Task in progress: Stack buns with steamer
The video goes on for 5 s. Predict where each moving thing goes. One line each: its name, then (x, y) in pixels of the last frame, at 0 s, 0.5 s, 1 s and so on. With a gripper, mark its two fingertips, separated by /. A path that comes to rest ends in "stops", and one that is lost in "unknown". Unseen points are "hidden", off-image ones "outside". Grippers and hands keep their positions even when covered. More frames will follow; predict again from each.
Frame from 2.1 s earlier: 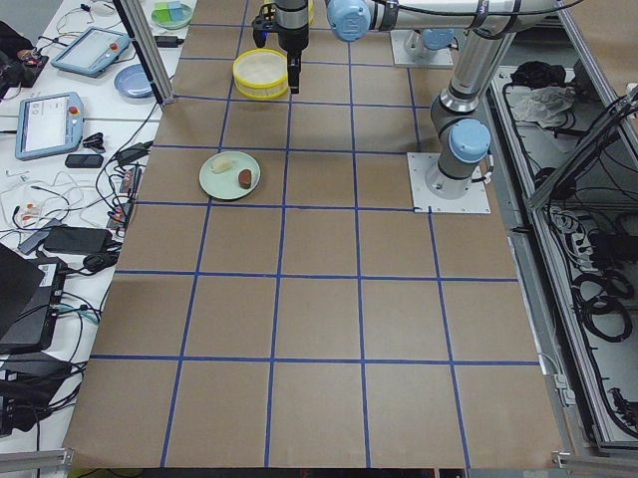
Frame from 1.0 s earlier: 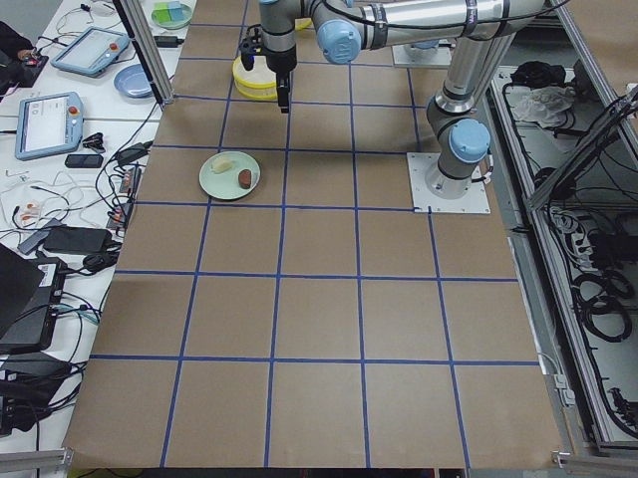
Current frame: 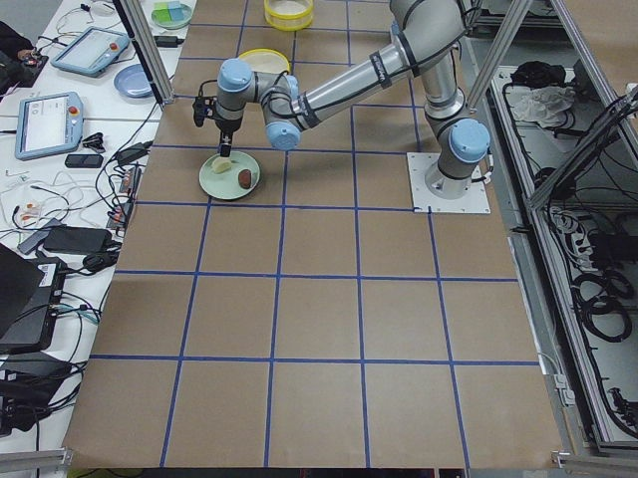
white bun: (222, 164) (222, 164) (222, 159) (220, 142) (219, 125) (232, 92) (248, 68) (256, 70) stops
robot's left gripper: (225, 156)/(226, 134) (224, 169)/(222, 148) (224, 170)/(222, 153) (222, 164)/(221, 161) (219, 135)/(219, 132) (228, 82)/(227, 80) (250, 63)/(250, 61) (259, 69)/(256, 57) (254, 77)/(250, 54) (252, 85)/(249, 63) (240, 97)/(238, 75)
robot's right gripper: outside outside outside (287, 1)/outside outside outside outside outside outside outside outside

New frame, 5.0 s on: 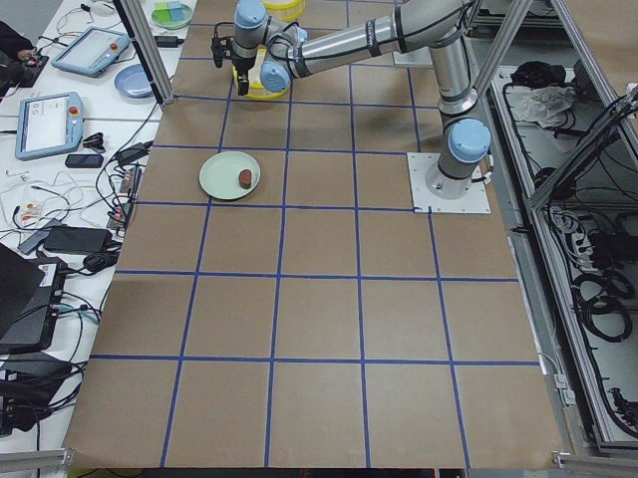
brown bun: (245, 178) (245, 178) (245, 178) (245, 178) (245, 178) (244, 169) (241, 157) (239, 146) (240, 138) (243, 133) (245, 123)
yellow steamer tier: (280, 3) (272, 19) (263, 35) (260, 44) (258, 53) (258, 56) stops
robot's left gripper: (241, 95)/(238, 73) (237, 131)/(237, 109) (239, 170)/(245, 149) (235, 186)/(242, 166) (240, 190)/(246, 172) (241, 184)/(243, 178) (232, 170)/(233, 165) (233, 151)/(234, 147) (235, 142)/(236, 139) (239, 136)/(240, 132) (239, 135)/(240, 131)
robot's right gripper: outside outside (271, 19)/(272, 18) (270, 30)/(271, 29) (268, 38)/(269, 37) (268, 42)/(269, 41) (268, 42)/(269, 40) (271, 44)/(272, 43) (271, 45)/(272, 43) (270, 44)/(271, 43) (268, 43)/(272, 37)

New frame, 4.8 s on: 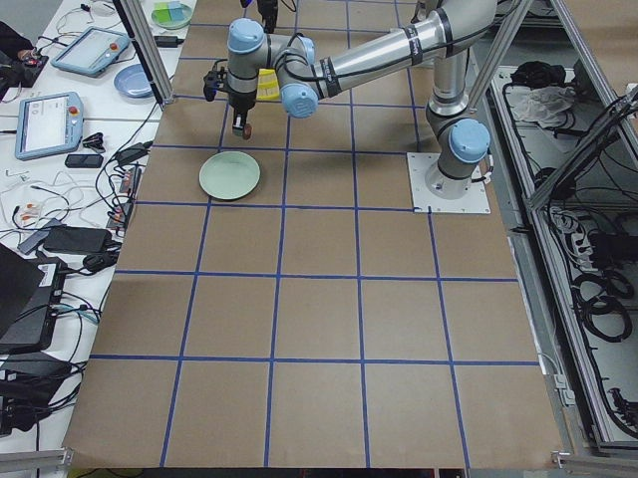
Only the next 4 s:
brown bun: (244, 130) (247, 109) (249, 88) (250, 71) (251, 59) (257, 58) (258, 61) (255, 63) (252, 65)
robot's left gripper: (240, 136)/(240, 133) (238, 132)/(239, 128) (240, 104)/(240, 100) (250, 72)/(250, 68) (246, 57)/(246, 53) (253, 59)/(252, 54) (258, 60)/(255, 44) (254, 63)/(252, 39) (260, 86)/(260, 66)
robot's right gripper: (270, 45)/(271, 43) (267, 28)/(275, 17) outside outside stops

